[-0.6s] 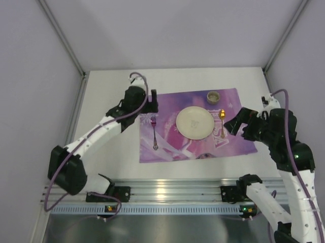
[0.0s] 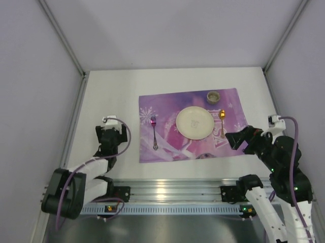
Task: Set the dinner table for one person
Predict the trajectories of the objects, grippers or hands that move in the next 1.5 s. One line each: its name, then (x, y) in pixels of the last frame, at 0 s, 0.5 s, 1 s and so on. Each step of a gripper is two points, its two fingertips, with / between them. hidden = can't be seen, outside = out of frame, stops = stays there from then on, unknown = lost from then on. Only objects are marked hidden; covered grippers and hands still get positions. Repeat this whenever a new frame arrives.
robot's left gripper: (106, 132)/(122, 130) (105, 120)/(121, 119) stops
robot's right gripper: (227, 133)/(243, 135) (228, 137)/(245, 140) (226, 133)/(242, 140) (208, 140)/(224, 139)

